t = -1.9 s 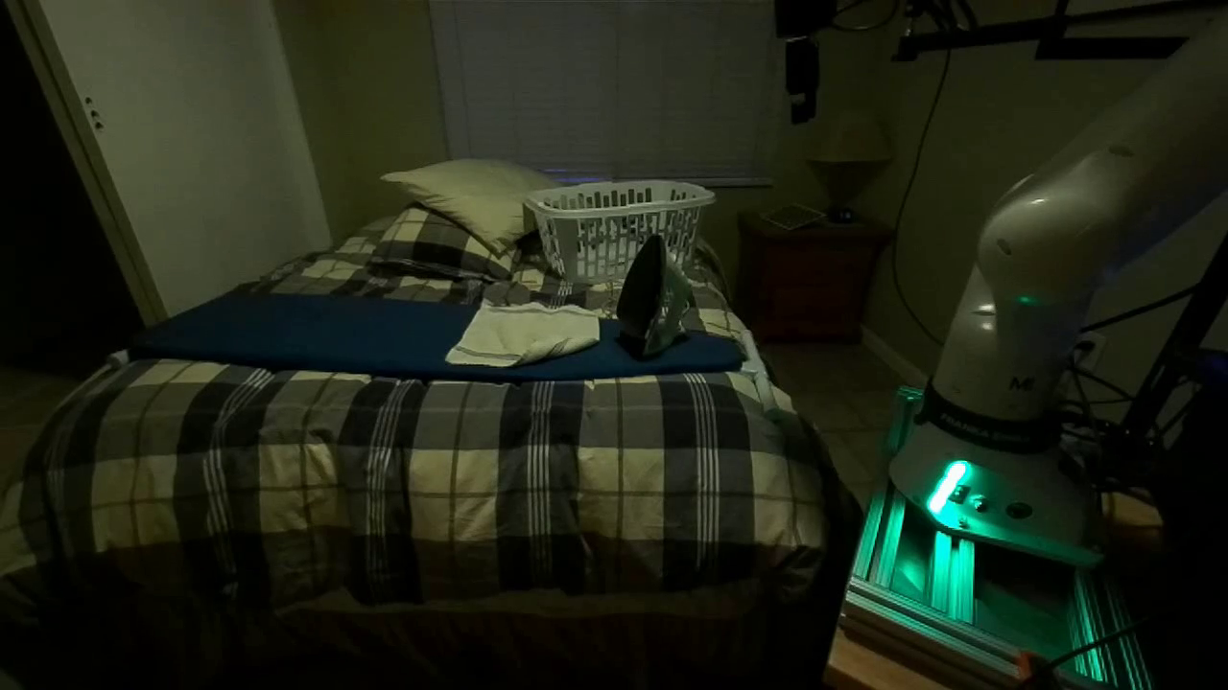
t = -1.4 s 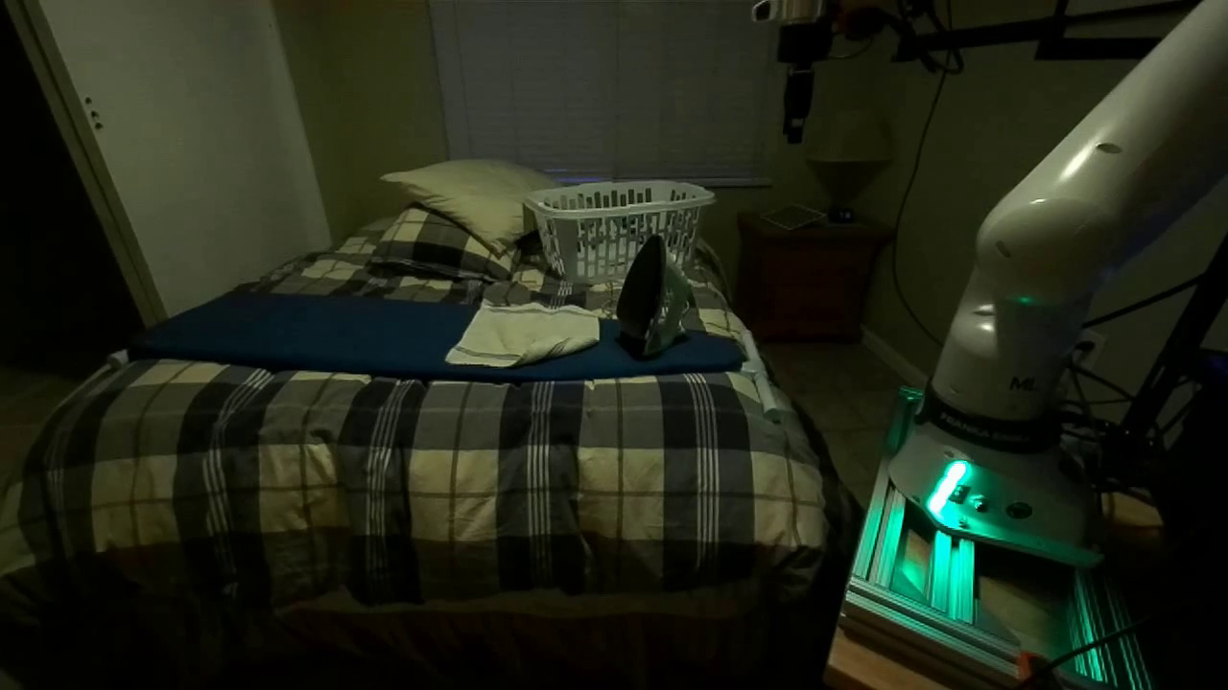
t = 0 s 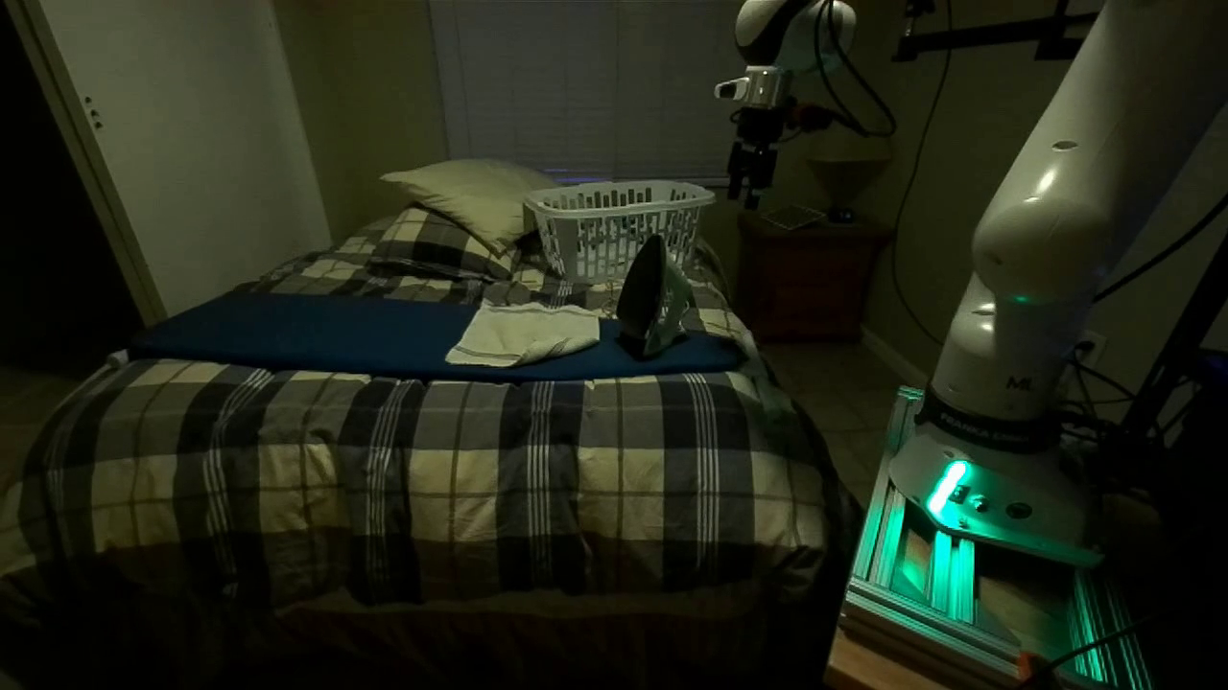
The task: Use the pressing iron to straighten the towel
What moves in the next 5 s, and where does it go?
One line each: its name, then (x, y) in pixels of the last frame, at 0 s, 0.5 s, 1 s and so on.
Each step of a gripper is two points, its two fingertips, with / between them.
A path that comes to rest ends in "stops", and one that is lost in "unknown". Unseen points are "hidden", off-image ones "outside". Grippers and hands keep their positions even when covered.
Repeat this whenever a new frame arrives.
gripper: (735, 198)/(752, 207) (703, 223)/(723, 235) (693, 249)/(714, 259) (690, 263)/(712, 273) (674, 269)/(695, 279) (671, 285)/(685, 292) (673, 291)/(681, 295) (667, 287)/(676, 291) (660, 271)/(668, 274) (662, 277)/(668, 280) (645, 278)/(651, 281)

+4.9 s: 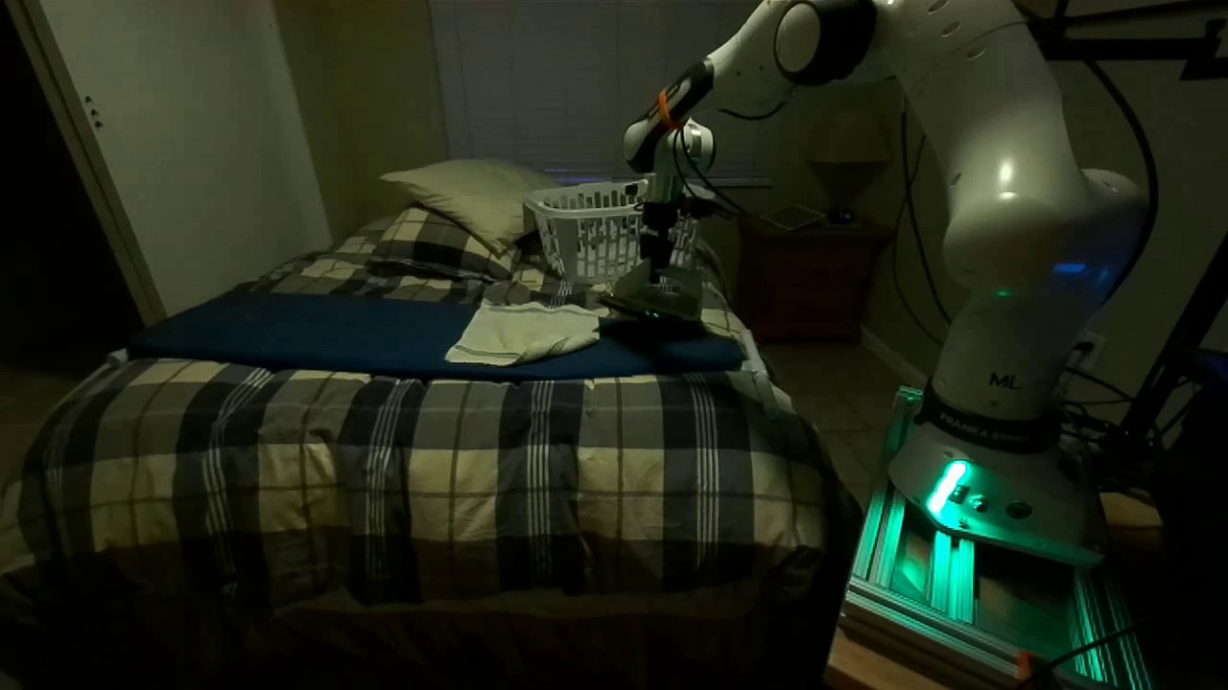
pressing iron: (654, 293) (640, 295) (631, 303) (626, 312) (626, 312) (625, 313) (624, 315) (622, 318) (623, 322) stops
gripper: (650, 279)/(656, 282) (635, 275)/(640, 278) (629, 284)/(634, 286) (617, 275)/(626, 279) (619, 269)/(630, 274) (621, 288)/(630, 291) (621, 295)/(626, 297) (620, 300)/(626, 301) (621, 309)/(627, 308) stops

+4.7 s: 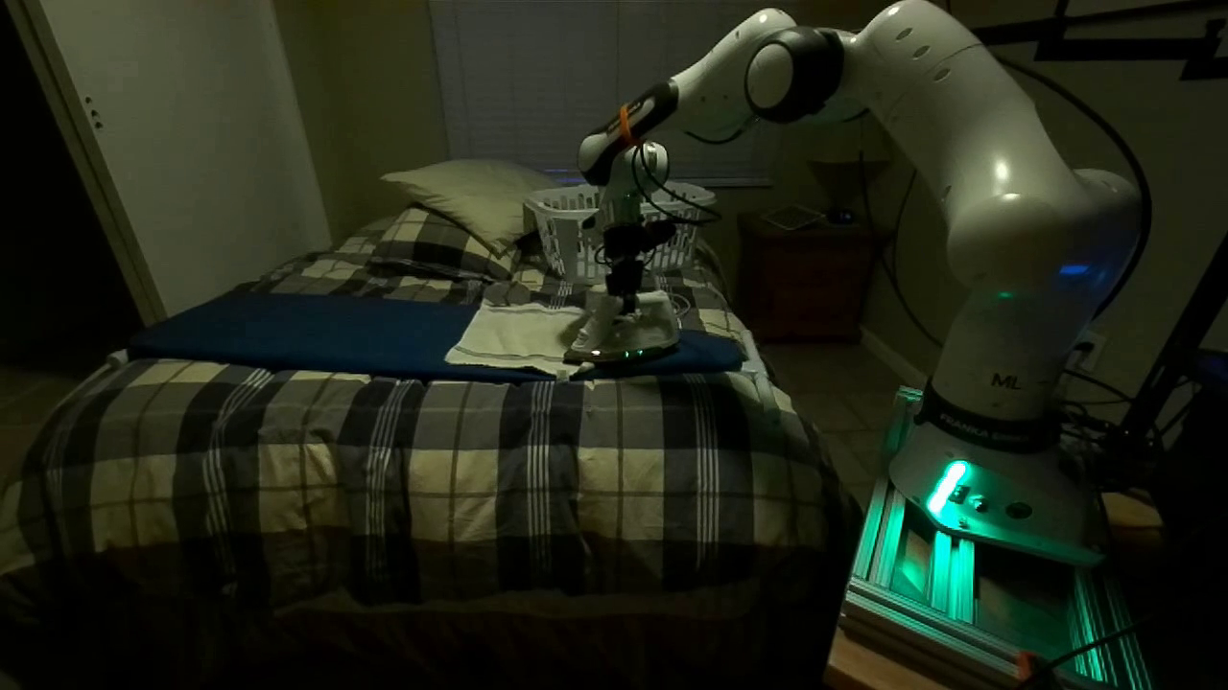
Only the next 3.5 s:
gripper: (626, 315)/(633, 313) (631, 316)/(637, 312) (637, 314)/(644, 310) (638, 305)/(645, 302) (638, 298)/(650, 293) (640, 294)/(659, 286) (622, 263)/(641, 262) (587, 209)/(599, 220)

